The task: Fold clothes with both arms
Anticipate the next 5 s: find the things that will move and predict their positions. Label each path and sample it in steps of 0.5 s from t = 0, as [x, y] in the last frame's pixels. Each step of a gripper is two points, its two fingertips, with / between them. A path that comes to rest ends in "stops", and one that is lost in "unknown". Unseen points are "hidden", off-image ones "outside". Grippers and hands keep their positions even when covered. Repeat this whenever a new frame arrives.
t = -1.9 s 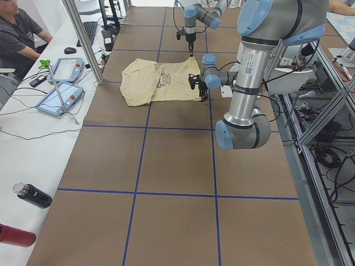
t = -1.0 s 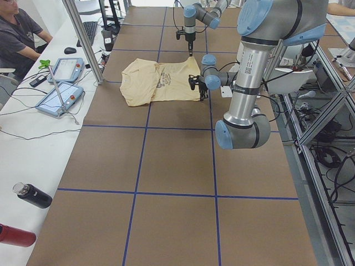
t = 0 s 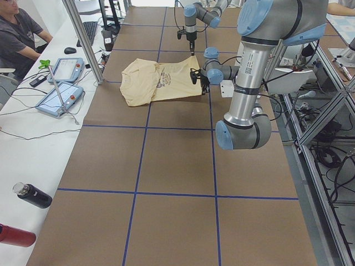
pale yellow printed T-shirt: [160, 81] [166, 80] [172, 80] [172, 80] [168, 80] [164, 80] [161, 80] stops
robot's left gripper: [203, 95]/[203, 94] [211, 90]/[211, 89] [219, 84]/[219, 84] [215, 82]/[215, 82] [197, 78]/[197, 78] [185, 76]/[185, 76] [172, 80]/[172, 80] [162, 82]/[162, 82] [158, 83]/[158, 83] [152, 86]/[152, 86] [149, 91]/[149, 91]
robot's right gripper: [193, 55]/[193, 55] [206, 54]/[206, 54] [213, 53]/[213, 53] [202, 48]/[202, 48] [192, 43]/[192, 43] [181, 39]/[181, 39] [173, 39]/[173, 39] [167, 39]/[167, 39] [162, 40]/[162, 40] [157, 49]/[157, 49] [155, 51]/[155, 51]

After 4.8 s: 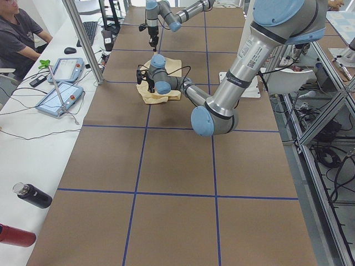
robot's left gripper: [150, 90]/[150, 90] [145, 92]/[145, 91] [144, 91]/[144, 91] [144, 91]/[144, 91] [144, 91]/[144, 91] [145, 92]/[145, 91] [146, 93]/[146, 89] [146, 94]/[145, 83] [148, 91]/[147, 79] stops
robot's right gripper: [155, 51]/[155, 51] [154, 49]/[154, 49] [153, 49]/[153, 49] [151, 50]/[151, 50] [150, 51]/[150, 50] [151, 51]/[151, 51] [152, 52]/[152, 52] [150, 53]/[153, 50] [158, 51]/[162, 47] [168, 57]/[173, 53] [174, 62]/[178, 57]

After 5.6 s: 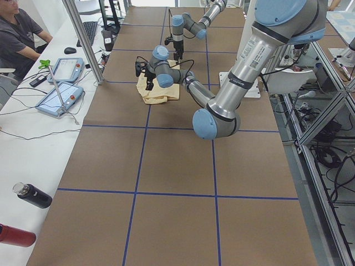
pale yellow printed T-shirt: [158, 81] [158, 81] [158, 81] [159, 80] [161, 78] [174, 74] [186, 70] [189, 69] [192, 68] stops
robot's left gripper: [147, 90]/[146, 77] [146, 89]/[145, 77] [146, 88]/[145, 76] [146, 88]/[145, 76] [146, 88]/[145, 76] [146, 88]/[145, 76] [146, 89]/[145, 77] [147, 89]/[146, 77] [152, 86]/[151, 74] [170, 86]/[168, 74] [190, 87]/[187, 75]
robot's right gripper: [178, 64]/[181, 59] [179, 64]/[181, 61] [180, 62]/[180, 61] [179, 59]/[179, 59] [185, 55]/[185, 55] [202, 55]/[203, 55] [217, 55]/[217, 55] [223, 53]/[223, 53] [217, 55]/[219, 51] [200, 51]/[204, 45] [189, 44]/[192, 39]

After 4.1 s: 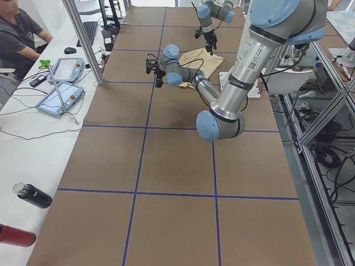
robot's left gripper: [155, 86]/[155, 74] [175, 86]/[173, 74] [194, 87]/[191, 76] [196, 91]/[193, 82] [195, 90]/[193, 83] [195, 89]/[193, 83] [195, 90]/[193, 84] [196, 90]/[194, 84] [197, 90]/[195, 84] [197, 89]/[195, 84] [196, 86]/[196, 86]
robot's right gripper: [213, 55]/[216, 49] [196, 49]/[200, 43] [187, 43]/[190, 38] [184, 43]/[186, 38] stops

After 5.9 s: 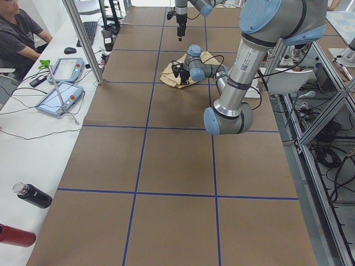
pale yellow printed T-shirt: [189, 70] [183, 72] [178, 74] [174, 76] [171, 77] stops
robot's left gripper: [182, 85]/[182, 84] [168, 86]/[168, 86] [154, 87]/[154, 86] [147, 85]/[147, 85] [142, 85]/[142, 84] [141, 85]/[141, 82] [143, 86]/[142, 76] [150, 93]/[150, 81] [156, 97]/[156, 84] [159, 97]/[158, 84] [159, 96]/[159, 83]
robot's right gripper: [180, 41]/[183, 36] [180, 41]/[183, 36] [180, 41]/[183, 36] [180, 41]/[183, 36] [180, 41]/[183, 36] [179, 42]/[182, 37] [178, 46]/[181, 41] [179, 54]/[181, 48] [184, 61]/[185, 54] [191, 67]/[190, 60] [191, 72]/[190, 64]

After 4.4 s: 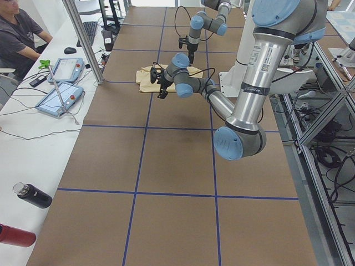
robot's right gripper: [190, 66]/[189, 59] [191, 72]/[190, 64] [192, 72]/[192, 63] [193, 72]/[192, 64] [195, 73]/[194, 65] [196, 73]/[195, 64] [196, 71]/[194, 63] [193, 69]/[192, 60] [193, 65]/[191, 56] [191, 66]/[188, 59] [192, 68]/[188, 62]

